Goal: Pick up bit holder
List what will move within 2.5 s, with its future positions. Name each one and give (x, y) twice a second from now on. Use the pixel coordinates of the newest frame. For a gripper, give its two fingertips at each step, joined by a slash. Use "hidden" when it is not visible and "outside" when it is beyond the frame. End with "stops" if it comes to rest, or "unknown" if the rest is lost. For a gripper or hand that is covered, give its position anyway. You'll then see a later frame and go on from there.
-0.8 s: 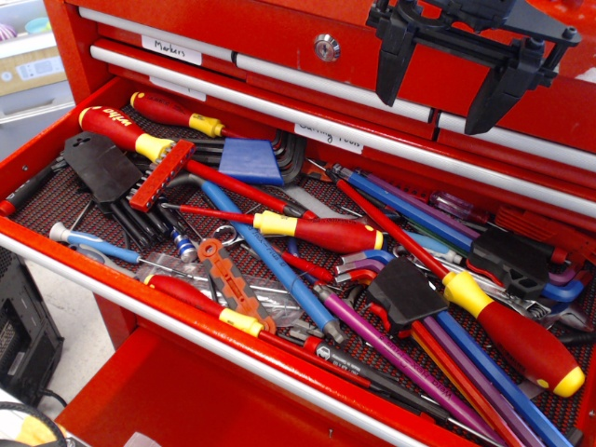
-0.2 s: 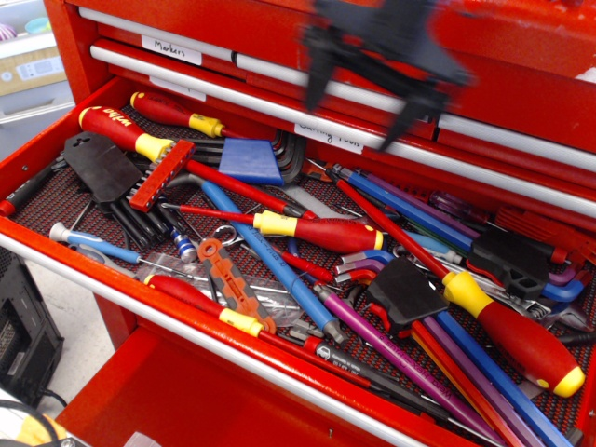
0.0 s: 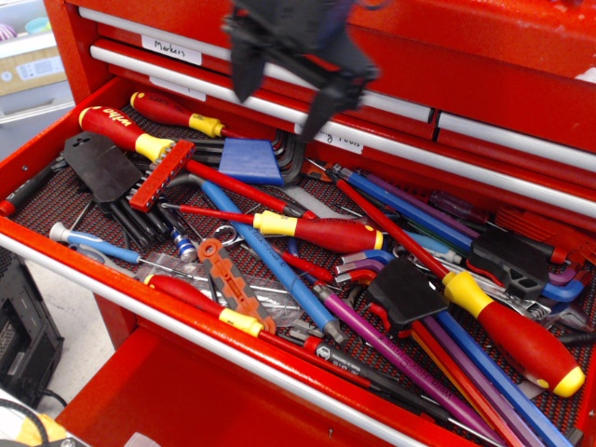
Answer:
red bit holder: (162, 175) (162, 175) (162, 175) (162, 175) (155, 170) (145, 164)
black robot gripper: (241, 102)/(304, 142) (182, 122)/(237, 156) (139, 141)/(191, 172) (123, 160)/(173, 190) (126, 169)/(162, 191) (126, 169)/(156, 187)

